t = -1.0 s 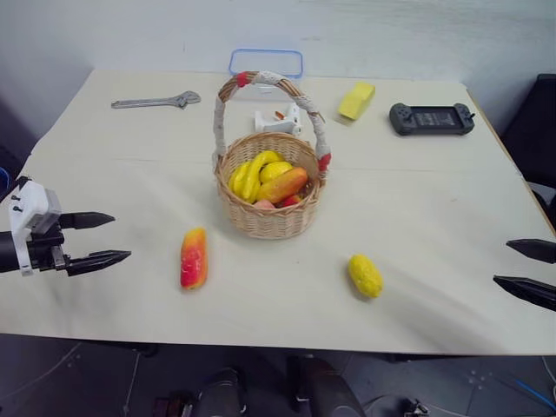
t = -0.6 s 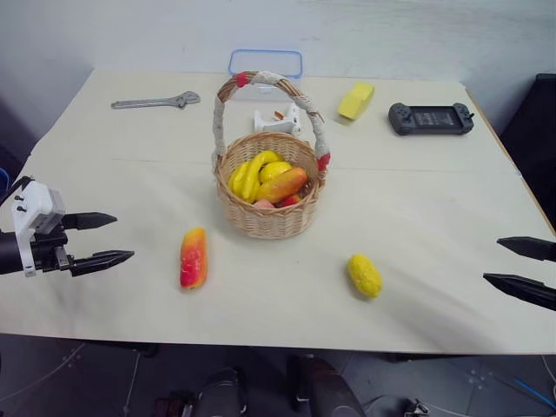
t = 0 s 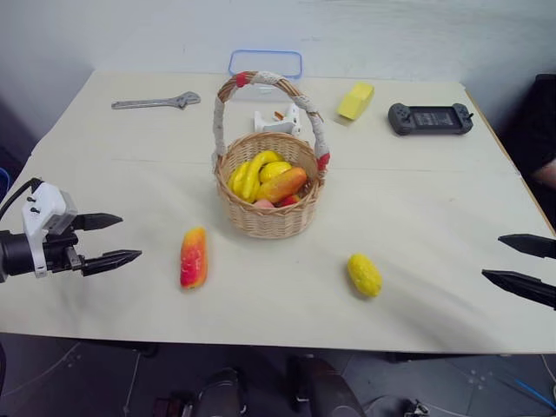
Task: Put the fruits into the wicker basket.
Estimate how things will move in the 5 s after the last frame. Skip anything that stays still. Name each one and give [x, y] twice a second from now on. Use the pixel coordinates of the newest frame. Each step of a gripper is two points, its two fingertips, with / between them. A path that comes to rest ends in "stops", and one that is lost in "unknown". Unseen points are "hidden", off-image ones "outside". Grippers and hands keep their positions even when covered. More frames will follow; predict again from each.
red and yellow mango: [194, 258] [195, 255] [195, 255] [193, 233] [202, 203] [228, 192] [254, 181] [264, 177] [260, 177] [251, 177] [255, 176]
yellow lemon: [365, 275] [364, 273] [364, 273] [366, 273] [369, 274] [368, 274] [368, 274] [367, 274] [359, 263] [334, 224] [272, 183]
left gripper: [123, 220]/[142, 252] [142, 224]/[170, 238] [193, 253]/[210, 255] [196, 233]/[212, 239] [200, 201]/[212, 217] [216, 192]/[222, 222] [233, 183]/[232, 227] [253, 194]/[244, 246] [259, 197]/[252, 248] [230, 170]/[235, 218] [221, 167]/[230, 215]
right gripper: [498, 238]/[481, 272] [455, 226]/[447, 271] [375, 212]/[381, 282] [374, 206]/[376, 272] [393, 203]/[387, 263] [428, 220]/[415, 271] [463, 237]/[443, 278] [433, 250]/[412, 283] [371, 250]/[350, 273] [342, 222]/[328, 236] [287, 174]/[271, 191]

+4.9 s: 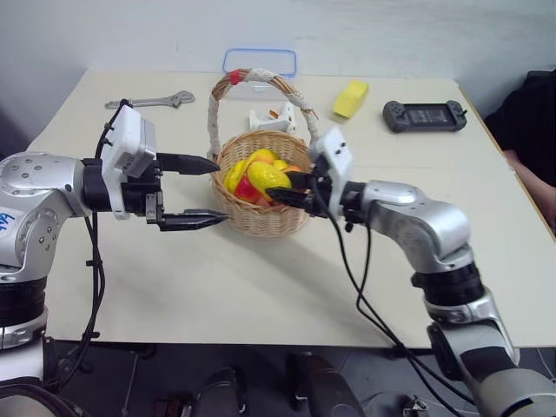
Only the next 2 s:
red and yellow mango: [255, 176] [255, 176] [255, 175] [305, 156] [410, 169]
yellow lemon: [268, 181] [285, 190] [285, 190] [315, 181] [402, 196]
wicker basket with handle: [266, 161] [268, 159] [268, 159] [318, 146] [416, 165]
left gripper: [221, 168]/[229, 215] [223, 165]/[235, 213] [236, 158]/[249, 204] [245, 152]/[258, 198] [252, 144]/[266, 187]
right gripper: [280, 175]/[265, 190] [315, 166]/[294, 193] [307, 149]/[291, 160] [360, 137]/[350, 143] [464, 163]/[450, 168]

